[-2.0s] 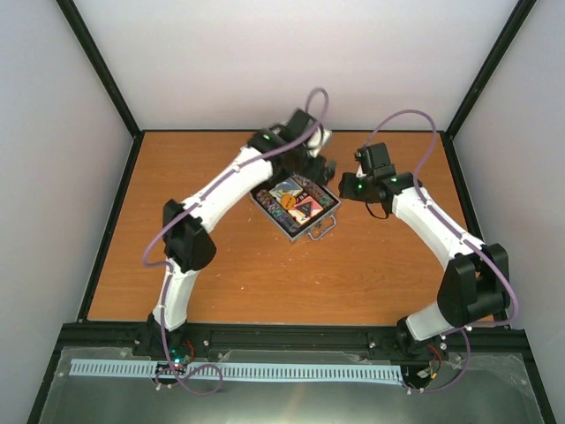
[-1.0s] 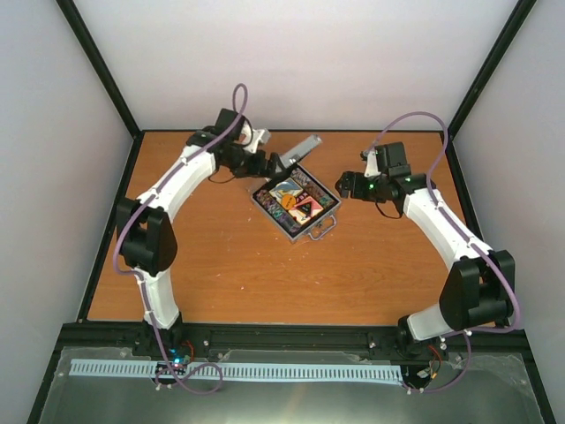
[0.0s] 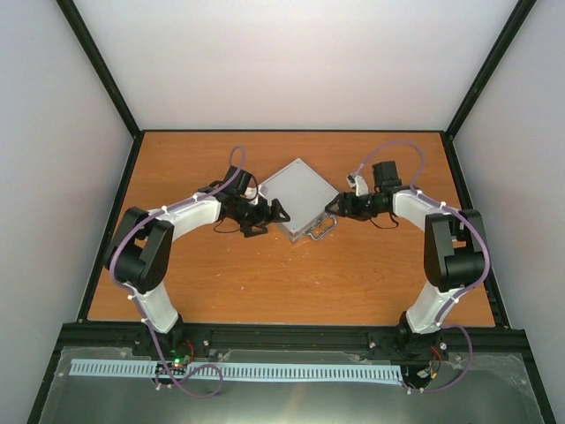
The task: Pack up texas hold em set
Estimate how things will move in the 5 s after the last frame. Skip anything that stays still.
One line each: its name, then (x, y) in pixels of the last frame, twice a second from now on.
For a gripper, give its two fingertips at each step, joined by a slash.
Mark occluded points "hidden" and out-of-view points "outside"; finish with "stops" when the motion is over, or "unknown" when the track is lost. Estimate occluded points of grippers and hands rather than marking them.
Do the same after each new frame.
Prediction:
robot's left gripper: (268, 231)/(289, 219) (273, 230)/(288, 221) (277, 230)/(288, 224) stops
robot's right gripper: (325, 210)/(338, 213) (318, 220)/(329, 222) (315, 224)/(326, 224) (312, 225)/(323, 226) (312, 223)/(322, 226) (308, 219)/(317, 225) (310, 217)/(317, 223) (310, 217)/(318, 223) (311, 216)/(317, 220) (310, 200)/(316, 204) (318, 213)/(329, 216)

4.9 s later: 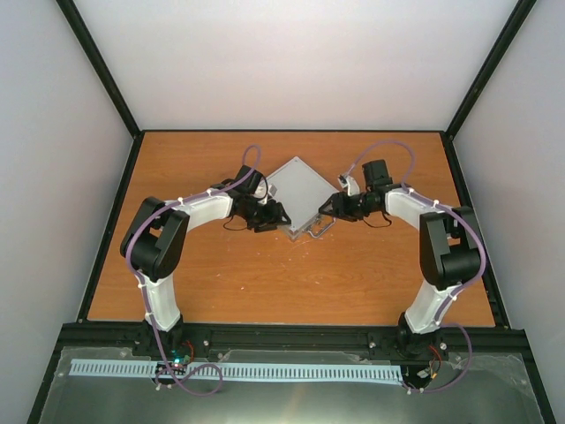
robot's left gripper: (277, 228)/(291, 224) (277, 231)/(293, 225) (280, 231)/(293, 226) (280, 233)/(292, 229) (280, 234)/(292, 230) (280, 235)/(291, 231) (274, 233)/(288, 230) (255, 179)/(279, 177) (259, 181)/(281, 182) stops
robot's right gripper: (319, 211)/(329, 214) (316, 218)/(327, 220) (311, 223)/(323, 224) (310, 222)/(321, 227) (307, 218)/(316, 225) (308, 211)/(316, 217) (316, 214)/(323, 218) (323, 224)/(325, 225) stops

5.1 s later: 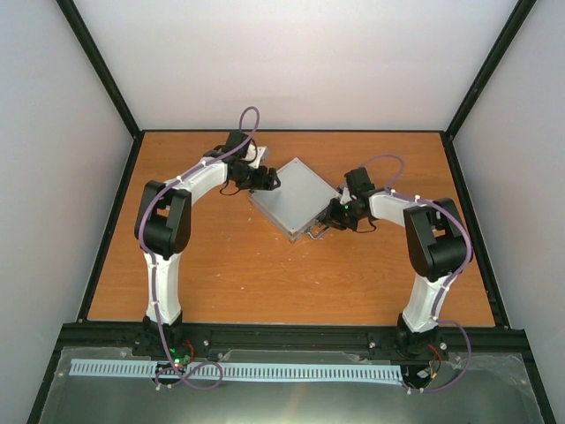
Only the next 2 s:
robot's left gripper: (260, 185)/(280, 186) (260, 187)/(280, 187) (260, 187)/(279, 187) (258, 187)/(279, 188) (237, 170)/(263, 169)
robot's right gripper: (322, 222)/(324, 223) (323, 221)/(325, 222) (321, 226)/(323, 227) (320, 226)/(323, 227) (338, 203)/(358, 209)

